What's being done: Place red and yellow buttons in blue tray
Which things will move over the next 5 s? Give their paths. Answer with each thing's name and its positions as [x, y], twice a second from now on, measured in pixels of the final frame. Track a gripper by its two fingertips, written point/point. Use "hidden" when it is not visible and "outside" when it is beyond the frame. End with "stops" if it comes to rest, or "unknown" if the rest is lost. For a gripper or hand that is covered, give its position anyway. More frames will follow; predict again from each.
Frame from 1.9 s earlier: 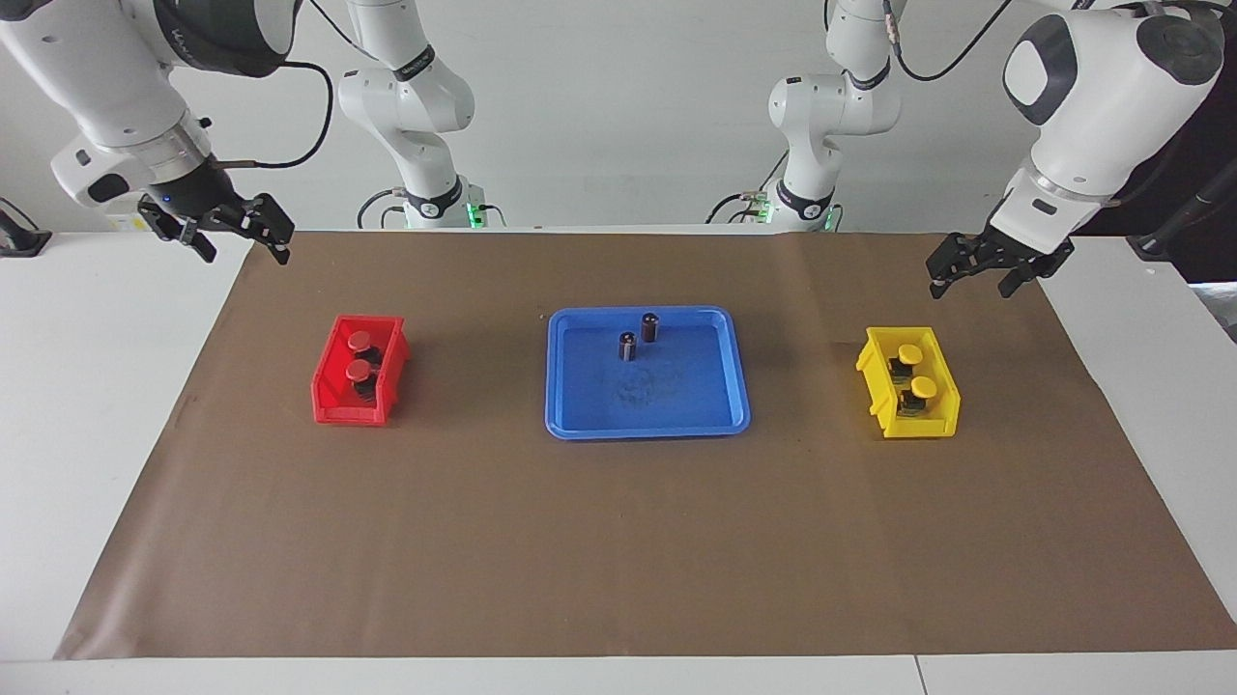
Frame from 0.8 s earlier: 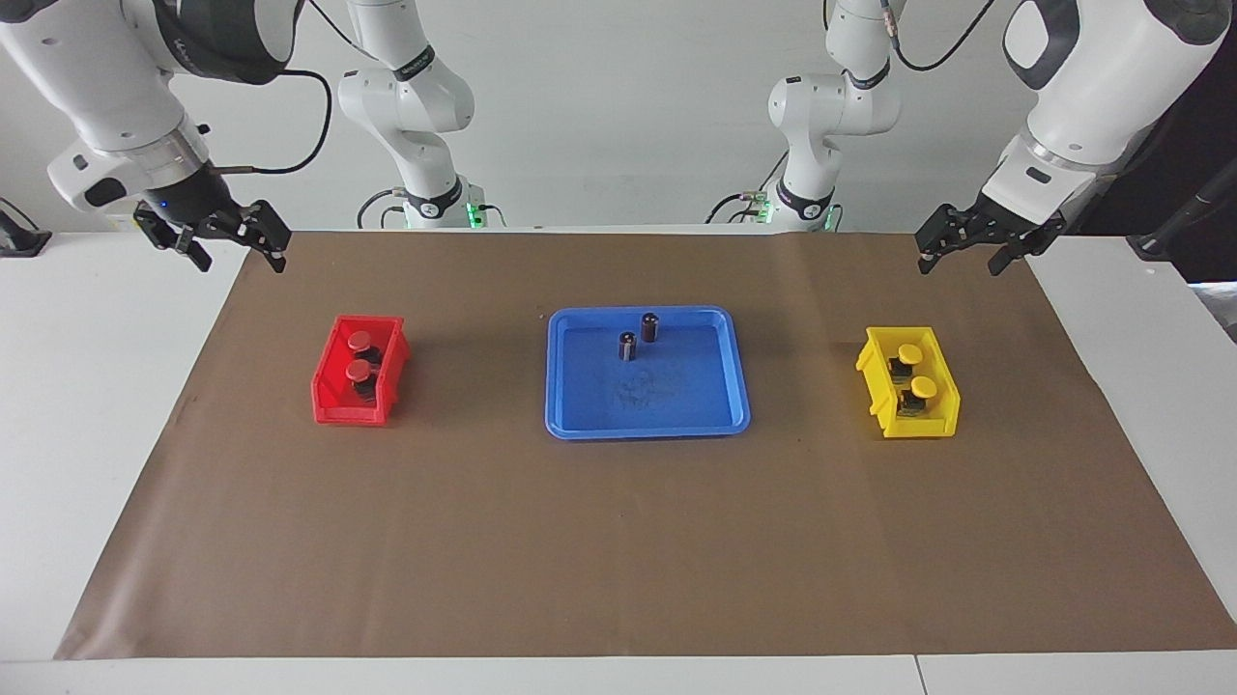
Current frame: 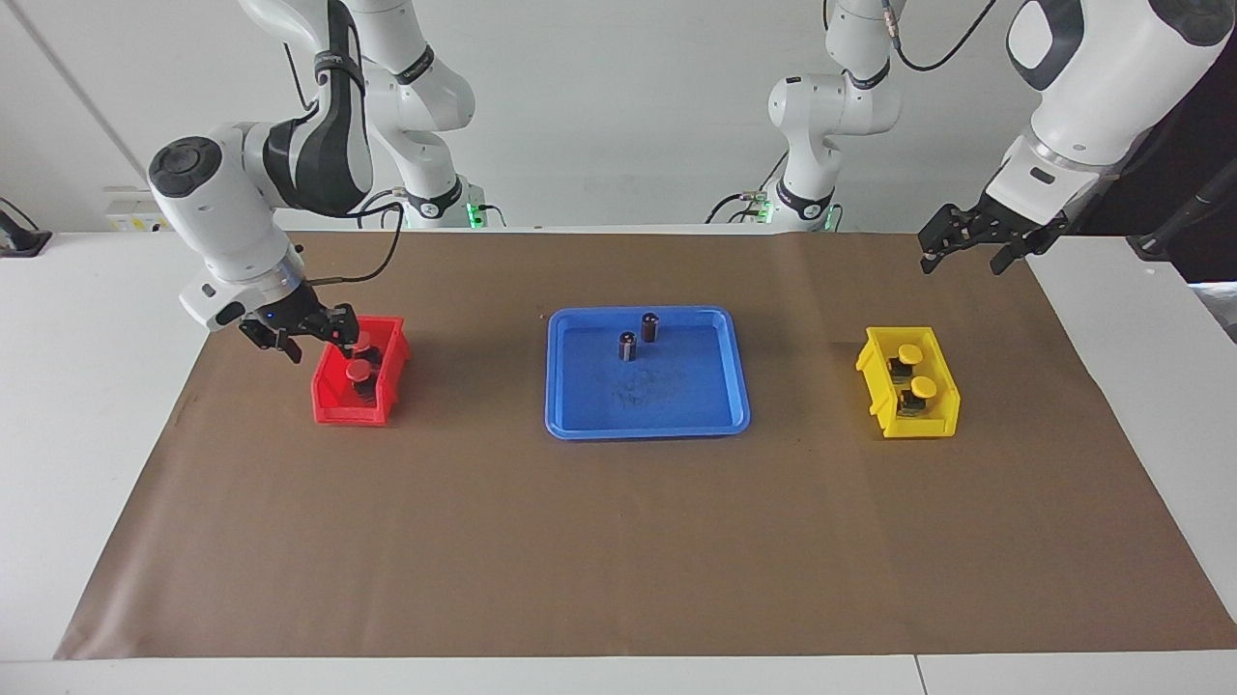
red push button: [361, 378] [361, 378] [361, 378] [361, 378] [361, 378] [360, 377] [359, 376] [359, 374] [394, 363] [526, 364] [606, 385]
robot's left gripper: [930, 267]/[994, 267] [936, 264]/[1000, 263] [949, 256]/[1012, 255] [951, 251]/[1013, 251] [948, 252]/[1010, 252] [905, 257]/[969, 262] [906, 275]/[970, 285] [903, 292]/[963, 300] [918, 323]/[962, 327] [910, 334]/[941, 335] [900, 358]/[930, 356]
robot's right gripper: [298, 357]/[347, 355] [326, 373]/[370, 369] [335, 373]/[373, 370] [335, 372]/[373, 367] [336, 372]/[371, 368] [339, 372]/[370, 368] [341, 374]/[372, 370] [348, 373]/[372, 370] [332, 344]/[360, 339] [527, 357]/[555, 353] [602, 383]/[627, 381]

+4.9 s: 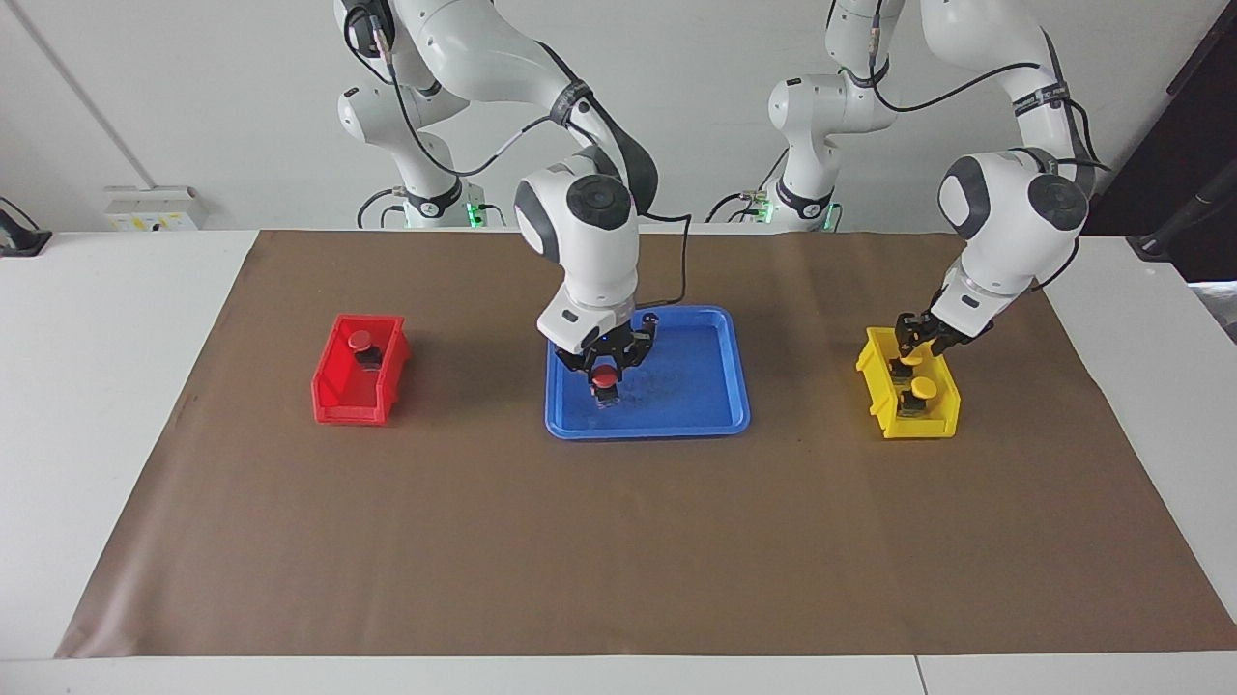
yellow push button: [904, 363] [904, 363] [904, 363] [904, 363] [904, 354] [910, 329] [815, 351] [732, 379] [704, 387] [678, 390] [670, 389]
robot's left gripper: [904, 355]/[934, 354] [896, 359]/[929, 358] [890, 361]/[925, 359] [894, 361]/[922, 361] [903, 357]/[926, 357] [911, 324]/[935, 324] [809, 323]/[835, 324] [723, 377]/[747, 378] [688, 387]/[712, 389] [667, 386]/[691, 389] [655, 384]/[690, 388]
robot's right gripper: [593, 381]/[618, 379] [602, 383]/[626, 382] [604, 382]/[628, 381] [610, 380]/[638, 380] [554, 371]/[606, 371] [328, 333]/[383, 330] [316, 334]/[360, 328] [330, 346]/[372, 341] [336, 348]/[374, 343] stops

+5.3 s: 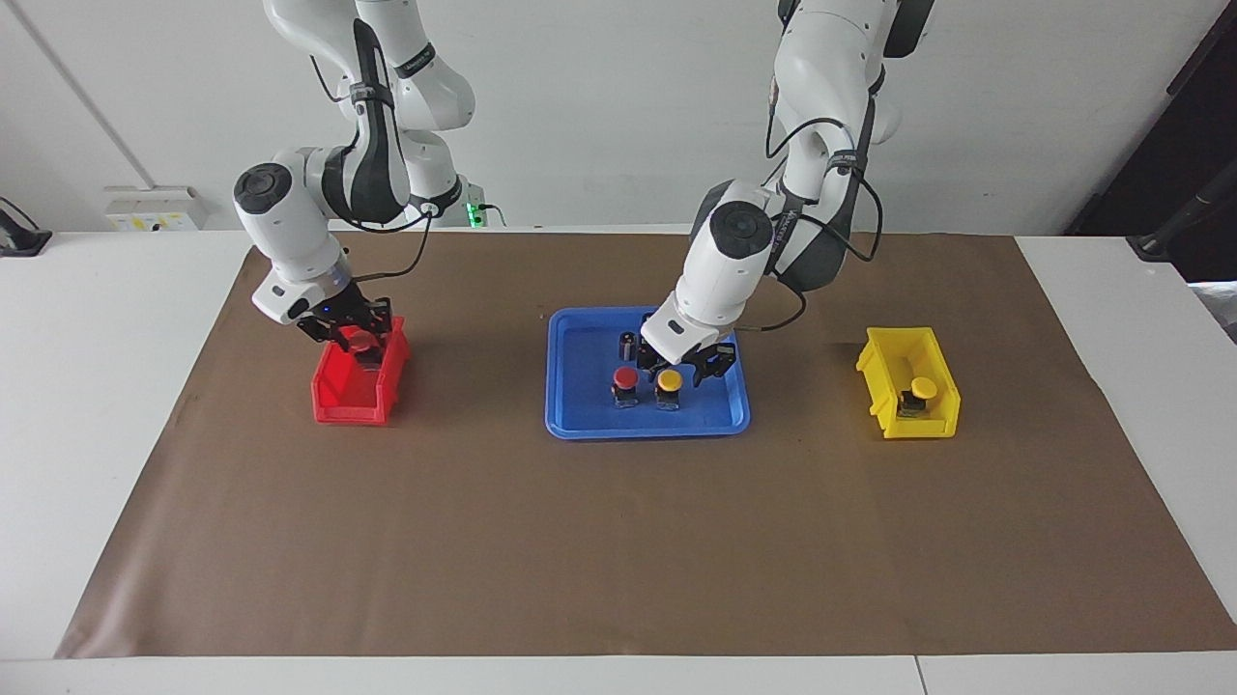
red push button: [363, 349] [363, 349] [362, 345] [373, 334] [497, 344] [576, 371] [581, 383] stops
yellow push button: [918, 396] [918, 396] [918, 396] [918, 396] [918, 396] [918, 396] [918, 396] [918, 396] [921, 384] [876, 336] [794, 350]
robot's left gripper: [652, 379]/[693, 383] [802, 336]/[848, 340] [925, 345]/[974, 345] [928, 370]/[962, 369] [919, 386]/[953, 384] [915, 393]/[948, 390] [910, 393]/[942, 391] [908, 395]/[940, 392] [915, 384]/[938, 382] [879, 291]/[906, 289] [789, 361]/[815, 360]
robot's right gripper: [347, 349]/[382, 344] [351, 348]/[378, 344] [352, 345]/[376, 341] [352, 331]/[378, 326] [485, 335]/[513, 332] [585, 372]/[611, 370] [568, 383]/[593, 379] [567, 387]/[591, 384] [560, 387]/[599, 381] [493, 371]/[554, 367] [276, 305]/[344, 311]

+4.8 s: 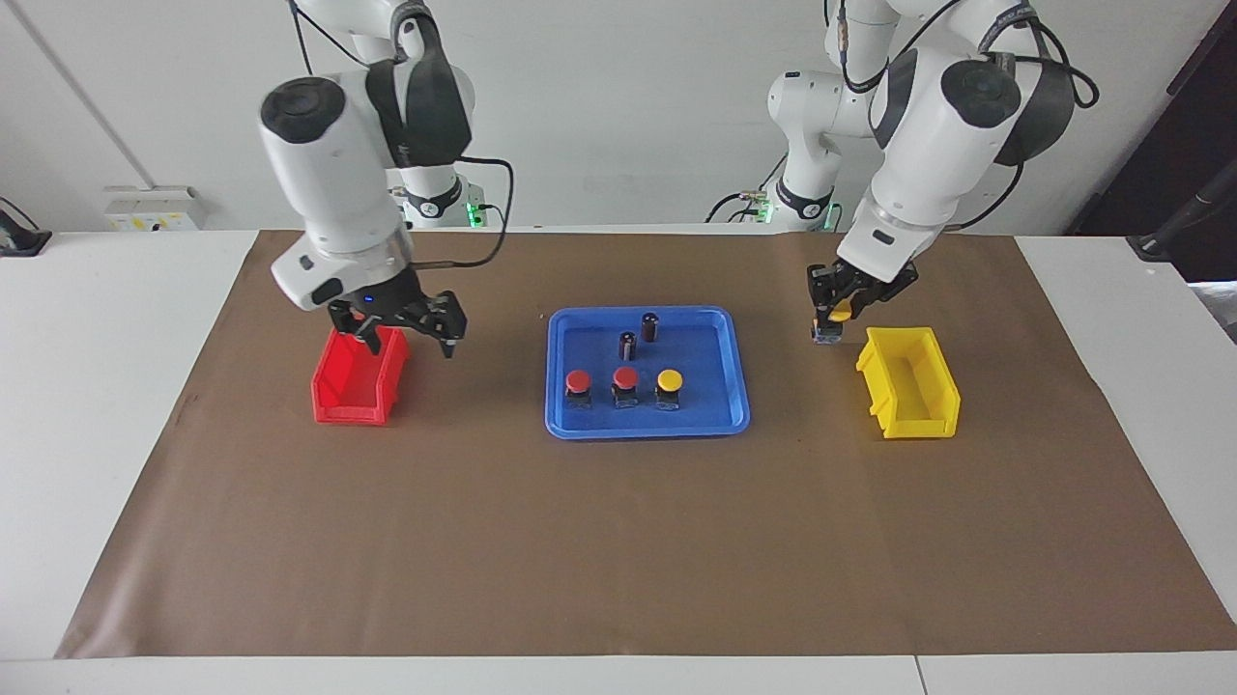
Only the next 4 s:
yellow push button: [831, 322] [759, 376] [732, 376] [721, 391] [711, 392] stops
robot's left gripper: [824, 317]/[850, 315] [746, 375]/[772, 374] [721, 374]/[745, 374] [709, 390]/[733, 391] [700, 390]/[723, 390] [693, 388]/[719, 388] [692, 381]/[719, 381] [742, 336]/[795, 333] [855, 326]/[910, 315]
robot's right gripper: [379, 351]/[446, 353] [227, 275]/[297, 279] [230, 281]/[300, 282] [228, 279]/[298, 280] [267, 282]/[338, 279] [288, 283]/[360, 277] [251, 280]/[322, 279] stops

